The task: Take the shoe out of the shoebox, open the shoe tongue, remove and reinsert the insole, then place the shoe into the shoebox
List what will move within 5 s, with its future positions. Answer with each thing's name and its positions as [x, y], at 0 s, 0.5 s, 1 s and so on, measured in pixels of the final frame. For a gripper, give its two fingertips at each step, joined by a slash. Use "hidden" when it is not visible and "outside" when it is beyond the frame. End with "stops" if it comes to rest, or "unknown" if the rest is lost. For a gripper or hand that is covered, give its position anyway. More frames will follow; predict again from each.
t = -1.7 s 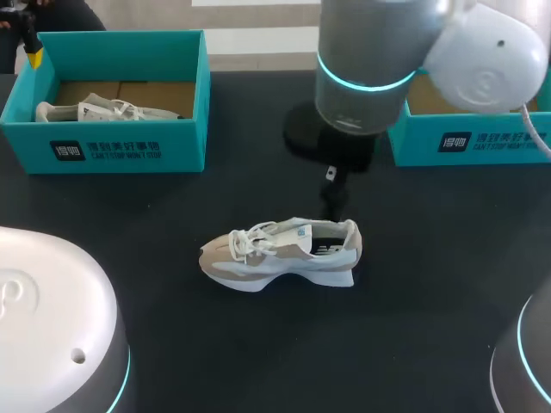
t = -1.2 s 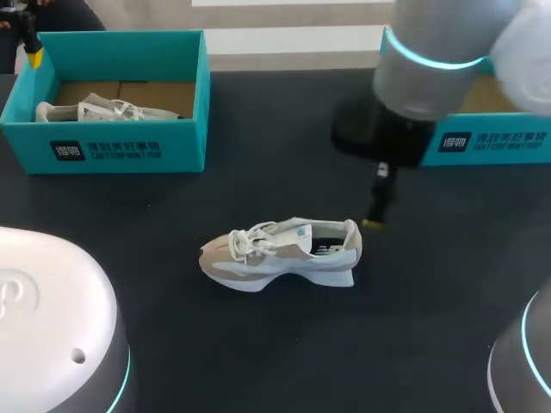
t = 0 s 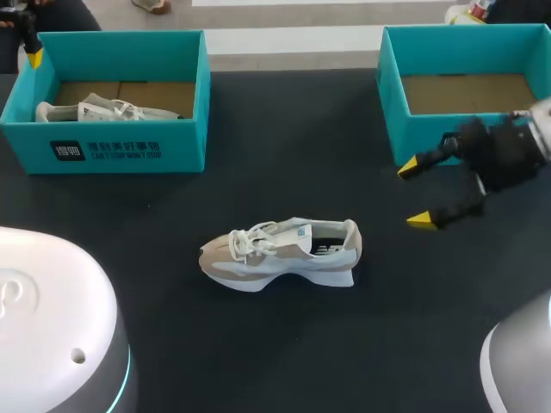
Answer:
robot's right gripper: [409, 225]/[401, 183] [417, 233]/[409, 190] [435, 252]/[429, 210] [425, 260]/[422, 219] [425, 259]/[422, 218] [425, 259]/[422, 218] [411, 265]/[410, 224] [375, 274]/[377, 234] [357, 274]/[359, 235] [339, 275]/[341, 236] [324, 278]/[326, 242]

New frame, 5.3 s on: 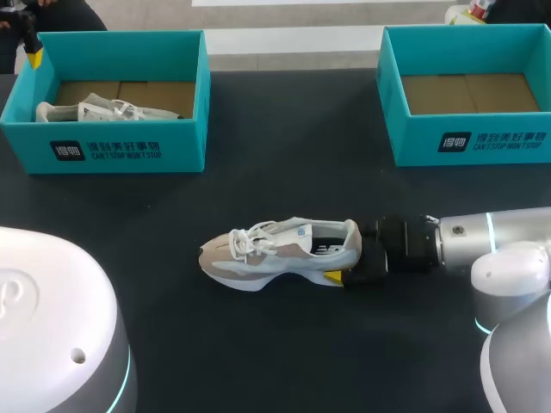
robot's left gripper: [34, 69]/outside [36, 69]/outside [56, 75]/[8, 82] [66, 74]/[24, 93] [107, 90]/[83, 118] [155, 117]/[158, 148] [197, 139]/[210, 173] [211, 146]/[225, 182] [211, 146]/[225, 182] [201, 145]/[236, 171] [195, 181]/[244, 191]

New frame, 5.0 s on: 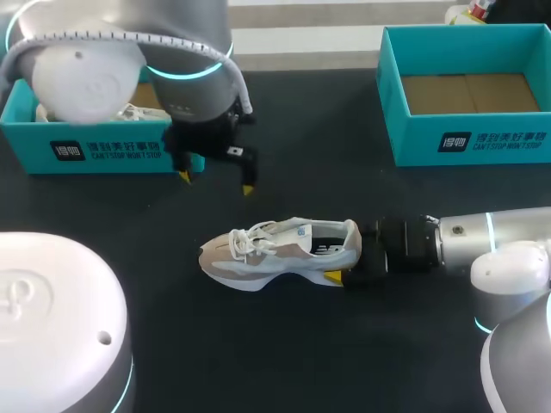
robot's left gripper: [195, 181]/[244, 191] [198, 179]/[248, 189] [235, 211]/[286, 215] [260, 234]/[309, 238] [277, 236]/[324, 238] [262, 238]/[307, 244] [265, 234]/[282, 235] [244, 229]/[247, 229] [204, 242]/[206, 241] [181, 259]/[208, 256] [186, 225]/[235, 228]

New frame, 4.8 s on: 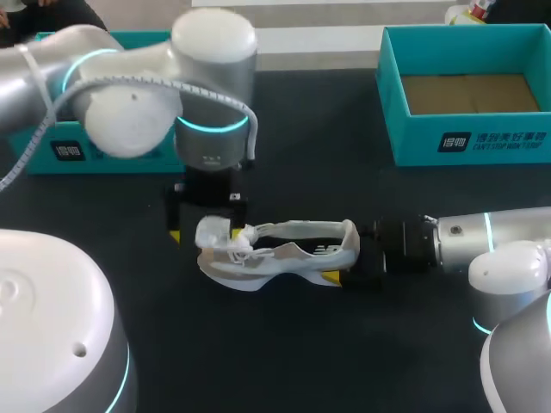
robot's left gripper: [181, 241]/[228, 239] [198, 200]/[246, 212] [256, 167]/[281, 184] [312, 198]/[312, 199] [310, 214]/[310, 215] [306, 218]/[306, 219] [313, 235]/[313, 235] [307, 245]/[307, 245] [305, 253]/[305, 254] [309, 251]/[308, 251] [303, 262]/[303, 263]

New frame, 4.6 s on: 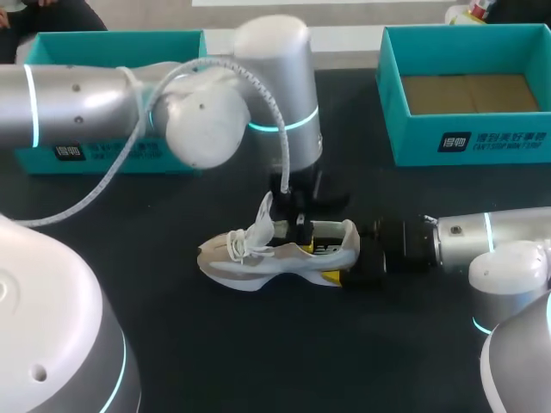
blue and black insole: [280, 256] [280, 256] [280, 256] [280, 254] [280, 248] [281, 241] [287, 236] [294, 238] [298, 240] [301, 240] [304, 239]
robot's left gripper: [307, 252]/[307, 253] [303, 263]/[303, 265] [307, 258]/[303, 271] [301, 261]/[300, 263] [293, 252]/[293, 254] [287, 232]/[287, 233] [300, 229]/[300, 230] [312, 234]/[311, 239] [322, 218]/[316, 242] [318, 227]/[313, 249] [323, 238]/[322, 240]

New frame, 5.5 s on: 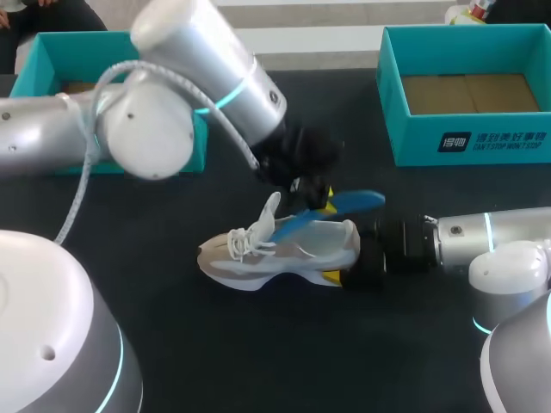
blue and black insole: [312, 222] [341, 178] [351, 124] [333, 125] [327, 109] [341, 100] [357, 119] [343, 136] [337, 142] stops
robot's left gripper: [331, 214]/[331, 216] [355, 172]/[354, 174] [365, 111]/[364, 113] [342, 109]/[341, 111] [329, 83]/[329, 85] [351, 47]/[351, 46] [365, 70]/[364, 70] [348, 91]/[347, 90] [341, 100]/[341, 99] stops

